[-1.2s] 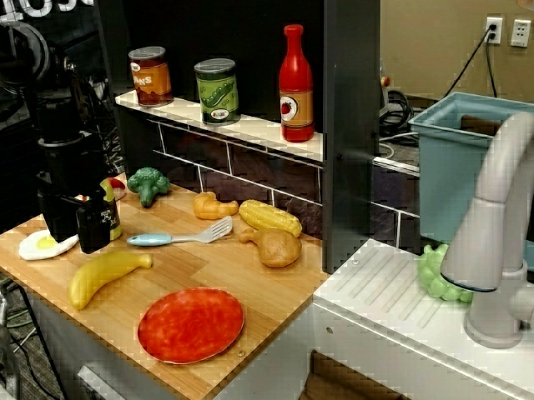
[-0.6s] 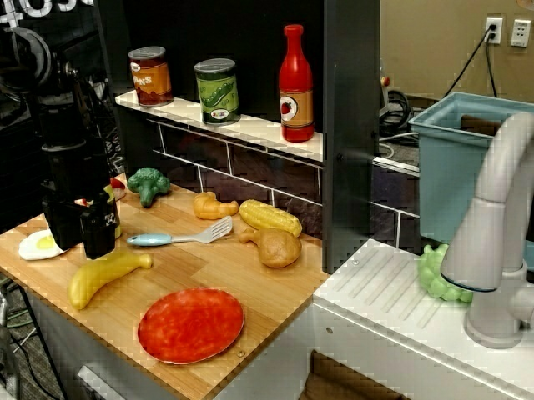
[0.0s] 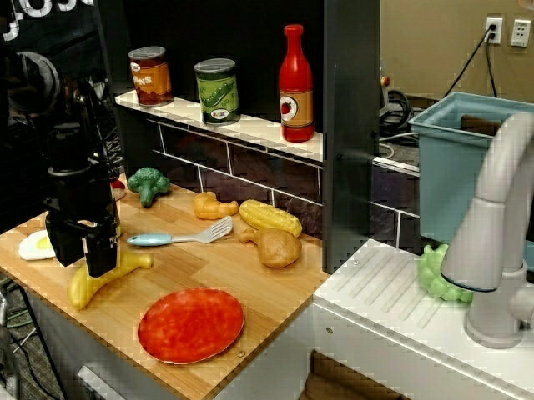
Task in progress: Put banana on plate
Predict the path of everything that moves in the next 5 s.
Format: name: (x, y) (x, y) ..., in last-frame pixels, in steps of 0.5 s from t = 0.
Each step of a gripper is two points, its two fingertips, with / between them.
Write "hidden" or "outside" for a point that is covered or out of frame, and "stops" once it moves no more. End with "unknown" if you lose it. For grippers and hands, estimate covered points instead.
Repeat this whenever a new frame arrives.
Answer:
yellow banana: (105, 273) (102, 271) (98, 267) (108, 244) (118, 221) (119, 230) (114, 261) (126, 300) (154, 282) (159, 295) (170, 319)
black robot gripper: (69, 262)/(102, 273) (70, 276)/(105, 288) (70, 277)/(98, 289) (78, 254)/(108, 265) (87, 230)/(118, 240) (87, 238)/(119, 250) (81, 267)/(115, 284) (92, 303)/(126, 324) (120, 288)/(155, 305) (126, 303)/(161, 319) (139, 329)/(173, 343)

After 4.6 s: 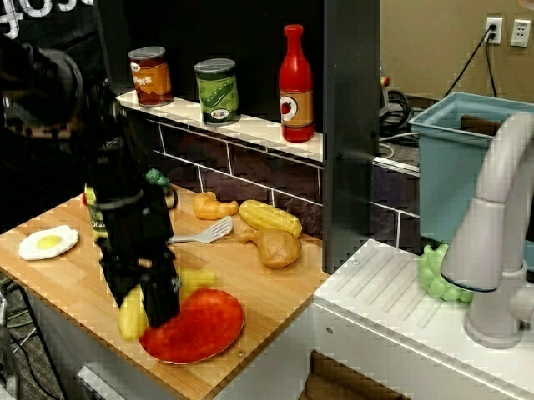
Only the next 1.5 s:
yellow banana: (160, 298) (173, 324) stops
black robot gripper: (128, 307)/(163, 322) (142, 334)/(175, 349) (143, 338)/(182, 354) (143, 338)/(184, 354)

